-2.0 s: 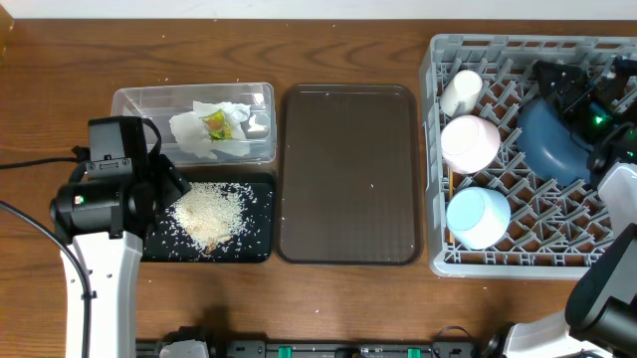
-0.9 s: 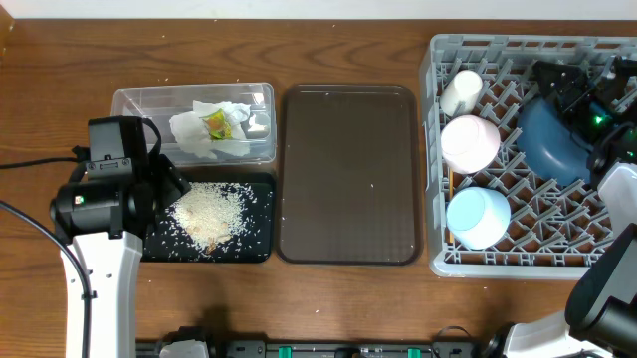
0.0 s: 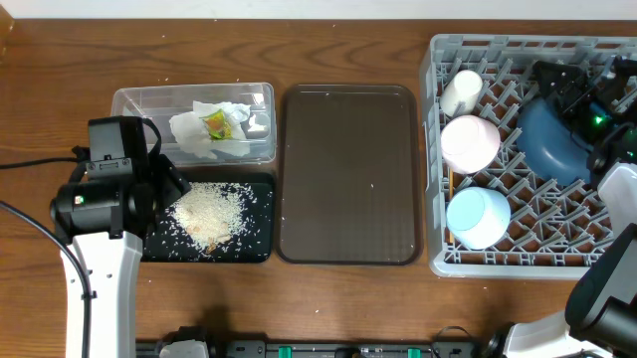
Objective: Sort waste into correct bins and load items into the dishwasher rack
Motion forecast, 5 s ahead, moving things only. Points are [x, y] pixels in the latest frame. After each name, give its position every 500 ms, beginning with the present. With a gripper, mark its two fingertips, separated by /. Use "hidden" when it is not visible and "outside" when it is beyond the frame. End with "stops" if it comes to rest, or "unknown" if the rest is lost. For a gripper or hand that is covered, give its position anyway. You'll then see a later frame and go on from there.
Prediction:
robot's right gripper: [537, 64]/[550, 86] [536, 66]/[549, 89] [532, 72]/[544, 96] [536, 68]/[539, 100] [537, 68]/[539, 100] [535, 70]/[537, 103] [539, 62]/[541, 97] [508, 79]/[528, 81] [487, 209]/[556, 157] [515, 219]/[593, 193] [491, 190]/[551, 186]

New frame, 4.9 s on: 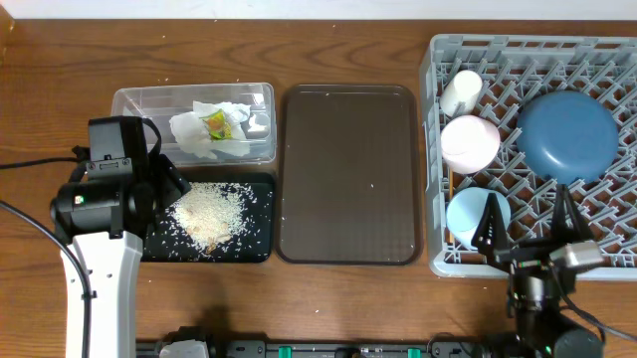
robot's left gripper: [125, 194]/[170, 164] [124, 194]/[170, 164] [125, 194]/[170, 164] [125, 194]/[170, 164] [125, 194]/[170, 164] [124, 194]/[170, 164] [107, 205]/[155, 170] [101, 259]/[150, 225] [128, 259]/[167, 229] [130, 199]/[168, 186] [160, 200]/[196, 187]
robot's right gripper: [493, 194]/[556, 185] [478, 195]/[532, 197] [475, 202]/[532, 203] stops

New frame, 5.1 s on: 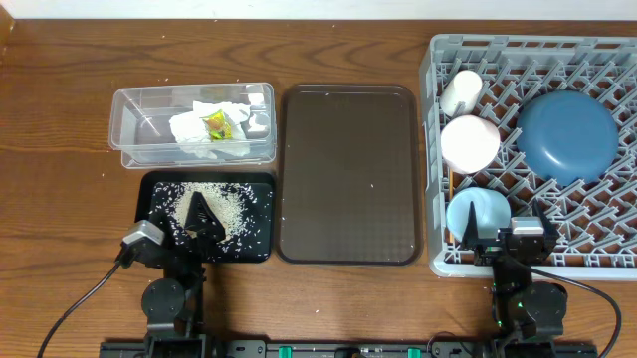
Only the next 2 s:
robot's left gripper: [162, 202]/[200, 189] [165, 198]/[215, 194] stops

